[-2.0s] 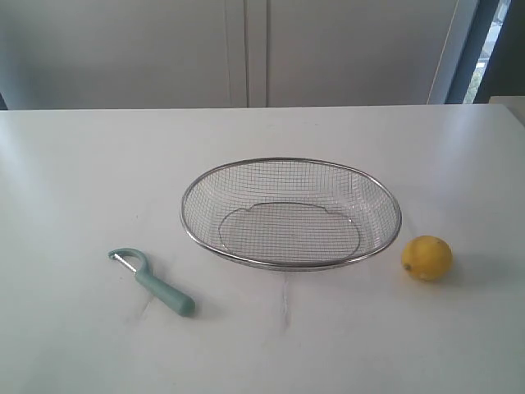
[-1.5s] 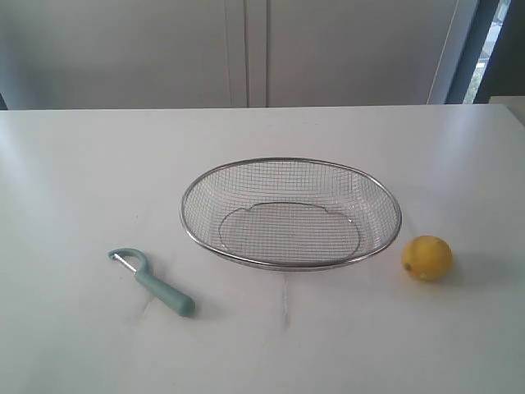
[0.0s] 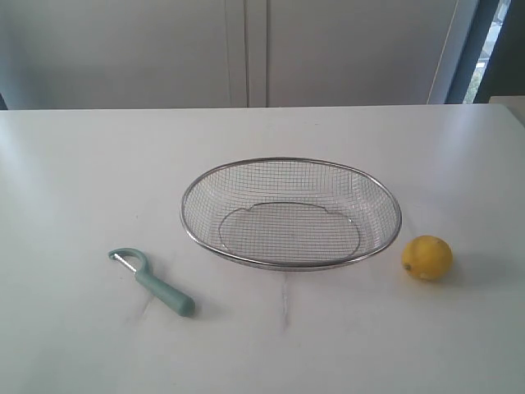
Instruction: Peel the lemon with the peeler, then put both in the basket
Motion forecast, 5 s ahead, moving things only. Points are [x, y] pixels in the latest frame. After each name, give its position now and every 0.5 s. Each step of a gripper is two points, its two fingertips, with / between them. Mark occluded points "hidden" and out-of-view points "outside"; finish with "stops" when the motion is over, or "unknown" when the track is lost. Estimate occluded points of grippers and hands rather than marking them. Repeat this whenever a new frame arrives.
robot's right gripper: outside outside outside [459, 183]/[459, 183] [312, 189]/[312, 189] [156, 238]/[156, 238] [135, 306]/[153, 281] [142, 313]/[167, 278] [146, 316]/[171, 281] [153, 314]/[177, 281] [161, 307]/[174, 289]

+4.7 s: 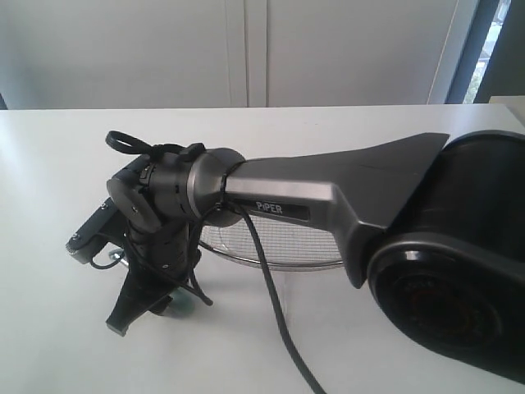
teal-handled peeler: [154, 283] [150, 273] [144, 187] [173, 124] [202, 79] [239, 98] [298, 159] [391, 192] [477, 172] [501, 166] [498, 183]
robot's right gripper: [154, 312]/[176, 283] [157, 296]/[170, 279] [153, 212]/[170, 194] [174, 179]/[195, 163] [194, 90]/[224, 79] [228, 120]/[255, 105] [299, 189]/[320, 168] [405, 228]/[428, 205] [493, 201]/[522, 187] [491, 203]/[519, 199] [495, 213]/[523, 208]

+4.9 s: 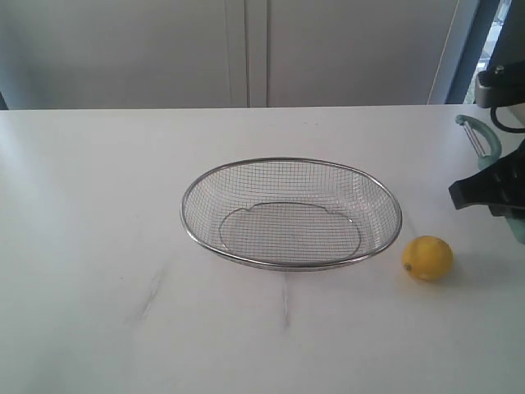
teal-handled peeler: [499, 181] [496, 188] [494, 194] [492, 190] [495, 195] hidden hidden hidden hidden hidden hidden
robot's left gripper: outside outside outside outside outside [62, 237]/[64, 237] [318, 216]/[321, 219] [429, 221]/[431, 224] [450, 231]/[452, 234] [451, 222]/[468, 249] [433, 216]/[472, 286]
robot's right gripper: [493, 209]/[520, 204] [495, 213]/[523, 208] [482, 219]/[510, 215] [480, 215]/[507, 212] [483, 222]/[511, 219] [488, 230]/[516, 227] outside outside outside outside outside

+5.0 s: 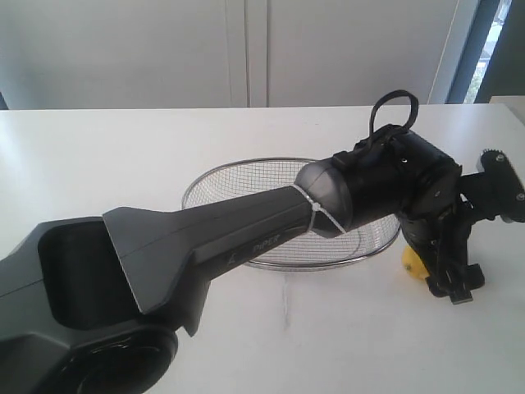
yellow lemon: [427, 258] [427, 258] [427, 258] [423, 247] [417, 230] [391, 188] [336, 108] [235, 125] [215, 133] [195, 141] [178, 147]
robot's left gripper: [433, 216]/[472, 286] [430, 209]/[466, 279] [434, 226]/[466, 295] [429, 238]/[457, 302] [452, 237]/[476, 290] [389, 182]/[419, 230] [334, 98]/[364, 124] [243, 108]/[260, 138] [188, 115]/[202, 149] [187, 130]/[203, 167] [182, 126]/[201, 161]
robot's right gripper: outside outside outside outside outside outside outside outside [373, 223]/[394, 223] [319, 214]/[338, 213] [268, 239]/[284, 240]

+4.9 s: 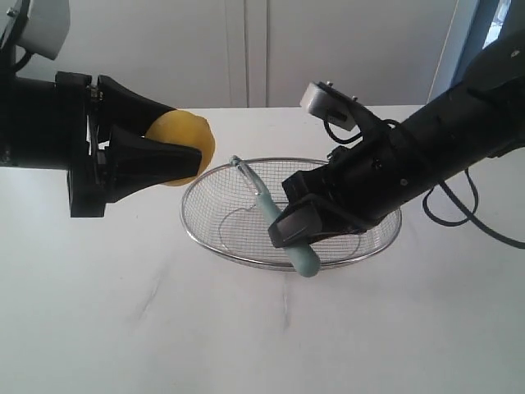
teal-handled peeler: [277, 220] [242, 231] [207, 227] [197, 231] [194, 230] [195, 227] [197, 222] [200, 216] [203, 202] [206, 197] [208, 190]
yellow lemon: [179, 148] [172, 143] [166, 148] [160, 150] [160, 157] [162, 165] stops
robot's left gripper: [182, 126]/[201, 161] [174, 120]/[197, 154] [166, 125]/[190, 160] [160, 128]/[184, 166] [161, 140]/[185, 177] stops
robot's right gripper: [272, 240]/[289, 241] [235, 252]/[253, 254] [193, 244]/[215, 248] [180, 249]/[202, 252] [178, 245]/[201, 249] [179, 243]/[202, 247] [181, 239]/[203, 243] [185, 235]/[208, 239] [186, 220]/[209, 224] [192, 214]/[215, 217] [196, 206]/[219, 209]

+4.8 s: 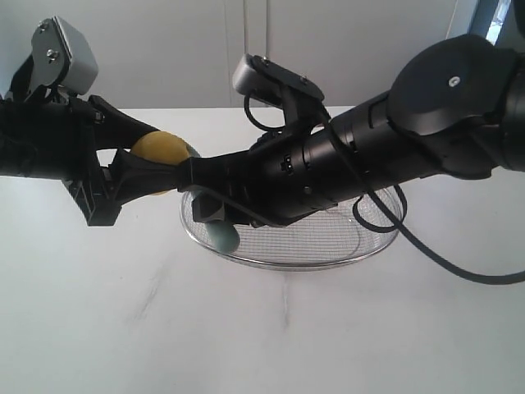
teal-handled peeler: [207, 195] [210, 183] [216, 152] [249, 167] [213, 211] [204, 202] [238, 172] [280, 156] [301, 198] [261, 205] [220, 212]
robot's right gripper: [194, 211]/[217, 214] [198, 199]/[221, 202] [202, 175]/[225, 178] [239, 173]/[264, 175] [196, 241]/[219, 246] [192, 219]/[214, 225] [198, 186]/[222, 191] [290, 177]/[315, 176] [285, 230]/[308, 228] [207, 258]/[228, 260] [191, 236]/[213, 239]

